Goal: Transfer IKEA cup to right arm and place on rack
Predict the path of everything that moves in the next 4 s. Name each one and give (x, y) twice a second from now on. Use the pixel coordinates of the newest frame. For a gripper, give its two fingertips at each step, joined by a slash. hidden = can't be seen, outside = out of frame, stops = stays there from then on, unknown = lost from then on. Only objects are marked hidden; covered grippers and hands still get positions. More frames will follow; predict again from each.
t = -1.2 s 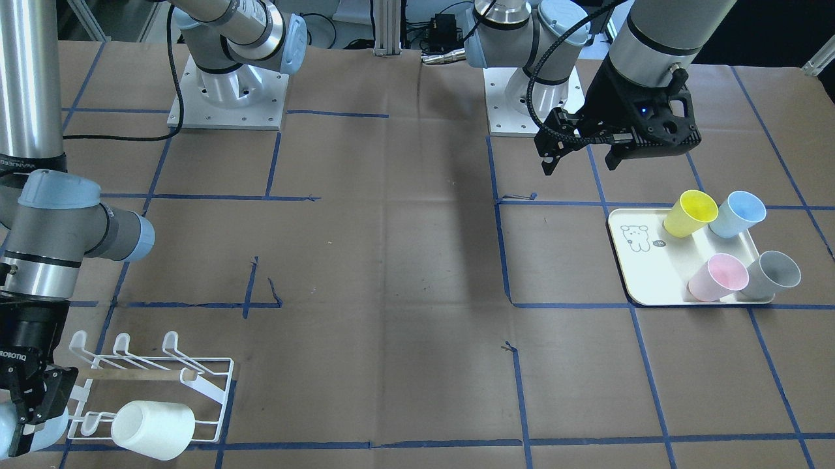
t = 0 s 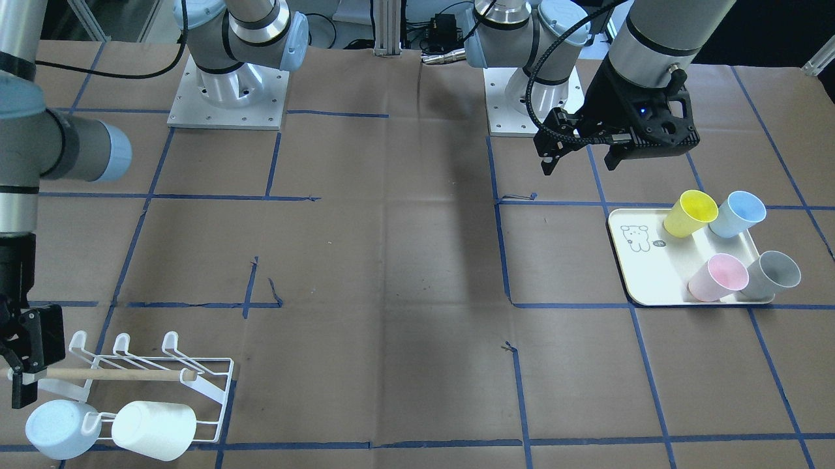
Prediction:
robot's right gripper: (23, 404)/outside (89, 317)/(14, 310) (154, 203)/(85, 197) (222, 142)/(154, 139) (242, 143)/(177, 141) stops

